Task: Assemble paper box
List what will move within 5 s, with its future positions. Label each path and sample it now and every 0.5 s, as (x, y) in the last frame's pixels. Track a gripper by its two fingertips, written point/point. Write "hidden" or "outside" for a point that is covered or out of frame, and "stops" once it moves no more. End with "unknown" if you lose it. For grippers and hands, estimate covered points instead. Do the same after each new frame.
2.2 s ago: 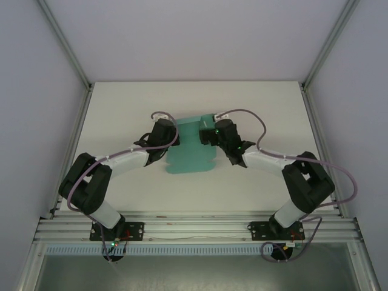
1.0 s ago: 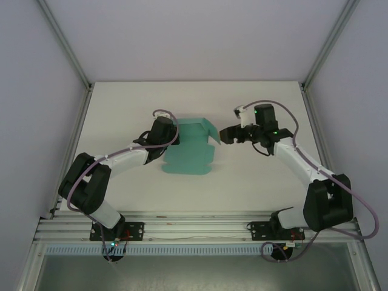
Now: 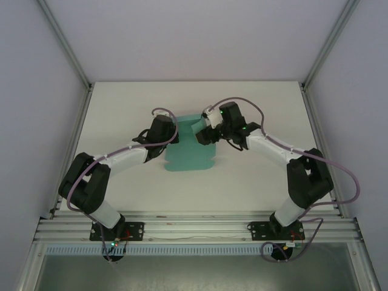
teal paper box: (190, 143) (193, 141) (195, 139) (198, 138) (198, 141) (197, 145) (196, 147) (197, 145) (198, 140) (201, 137) (203, 134)
robot's left gripper: (175, 129)/(176, 129) (177, 130)/(178, 130) (180, 129)/(181, 129) (181, 128)/(182, 128) (181, 132)/(182, 132) (179, 133)/(181, 133) (182, 133)/(183, 133) (182, 132)/(183, 132) (183, 131)/(184, 131) (185, 129)/(186, 129) (188, 125)/(189, 125)
robot's right gripper: (195, 137)/(203, 127) (202, 125)/(203, 124) (209, 120)/(210, 120) (207, 121)/(210, 120) (203, 121)/(223, 111) (230, 119)/(249, 114) (217, 136)/(224, 129) (207, 136)/(213, 130) (206, 125)/(211, 122) (212, 118)/(213, 117) (217, 112)/(218, 112)

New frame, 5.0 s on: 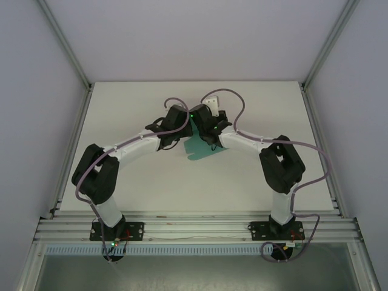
teal paper box: (203, 134) (201, 136) (196, 148) (192, 160) (191, 165) (194, 162) (196, 161) (192, 158) (185, 154) (193, 142) (197, 140)
robot's left gripper: (188, 125)/(189, 125) (184, 129)/(185, 129) (182, 134)/(183, 134) (178, 157)/(179, 158) (183, 154)/(184, 154) (183, 140)/(192, 150) (173, 117)/(194, 129) (122, 151)/(145, 147) (124, 151)/(146, 146) (120, 141)/(142, 133) (144, 134)/(164, 134)
robot's right gripper: (217, 112)/(218, 112) (205, 118)/(216, 114) (209, 119)/(230, 112) (232, 140)/(255, 137) (235, 140)/(258, 138) (237, 141)/(260, 139) (224, 149)/(242, 138) (190, 152)/(187, 136) (190, 146)/(190, 145) (211, 152)/(213, 151) (203, 154)/(218, 151)

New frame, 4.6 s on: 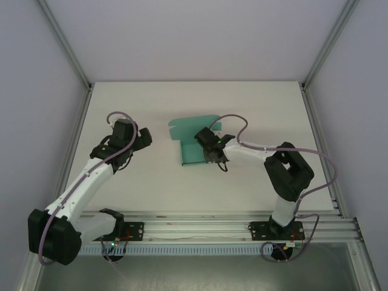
robot's left gripper: (125, 140)/(146, 133) (150, 131)/(169, 135) (175, 122)/(184, 134) (181, 129)/(181, 130) (184, 121)/(184, 121) (185, 118)/(186, 118) (188, 129)/(188, 129) (185, 146)/(195, 146) (166, 132)/(188, 130) (174, 121)/(192, 119) (178, 132)/(190, 130)
robot's right gripper: (210, 156)/(213, 155) (201, 150)/(220, 144) (210, 126)/(218, 113) (212, 130)/(212, 128) (213, 123)/(213, 123) (208, 122)/(209, 122) (210, 130)/(210, 130) (207, 136)/(207, 136) (206, 136)/(207, 136) (205, 137)/(206, 136) (202, 149)/(215, 143)

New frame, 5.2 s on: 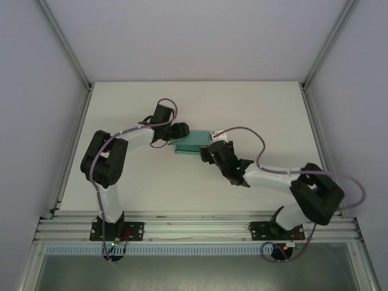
teal paper box: (192, 142) (192, 147) (192, 149) (192, 151) (190, 152) (189, 153) (190, 152) (194, 148) (198, 144) (198, 144) (198, 140)
robot's left gripper: (179, 133)/(189, 131) (177, 138)/(187, 136) (176, 140)/(186, 138) (175, 144)/(184, 142) (176, 145)/(177, 144) (174, 145)/(175, 145) (170, 147)/(177, 143) (176, 125)/(189, 143) (182, 139)/(189, 161) (184, 139)/(188, 151) (186, 137)/(188, 146)
robot's right gripper: (201, 149)/(218, 142) (204, 131)/(222, 129) (202, 147)/(209, 146) (202, 147)/(215, 147) (202, 143)/(215, 146) (196, 148)/(206, 152) (194, 146)/(198, 148) (201, 131)/(206, 136) (202, 138)/(206, 146) (202, 138)/(205, 146) (202, 132)/(212, 151)

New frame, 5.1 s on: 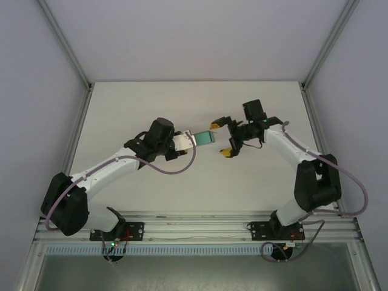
teal paper box: (198, 139) (196, 153) (199, 155) (200, 155) (200, 155) (200, 154) (198, 154) stops
robot's left gripper: (185, 138)/(187, 147) (188, 150)/(189, 158) (192, 151)/(192, 158) (193, 151)/(193, 159) (193, 151)/(194, 158) (193, 150)/(194, 157) (191, 141)/(196, 160) (176, 136)/(187, 150) (177, 143)/(180, 146) (180, 143)/(181, 143) (181, 147)/(181, 147)
robot's right gripper: (209, 130)/(219, 148) (227, 123)/(244, 120) (213, 148)/(219, 139) (214, 144)/(215, 142) (214, 144)/(214, 144) (213, 144)/(213, 144) (214, 145)/(214, 145) (212, 146)/(212, 146) stops

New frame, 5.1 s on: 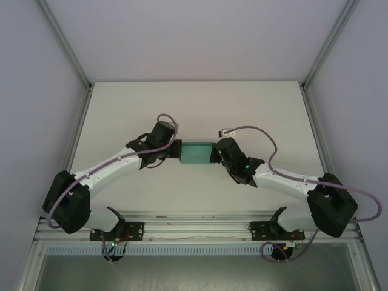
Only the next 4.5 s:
robot's left gripper: (181, 147)/(182, 148) (182, 149)/(182, 149) (184, 146)/(184, 146) (184, 146)/(185, 146) (176, 149)/(185, 151) (167, 140)/(181, 141) (179, 149)/(183, 148) (182, 145)/(182, 145) (169, 139)/(185, 139) (139, 126)/(161, 124)
robot's right gripper: (211, 147)/(212, 147) (211, 148)/(212, 148) (207, 150)/(217, 147) (212, 138)/(223, 136) (210, 140)/(219, 139) (210, 140)/(218, 140) (210, 141)/(214, 141) (212, 141)/(213, 141) (207, 138)/(218, 137) (194, 148)/(200, 127)

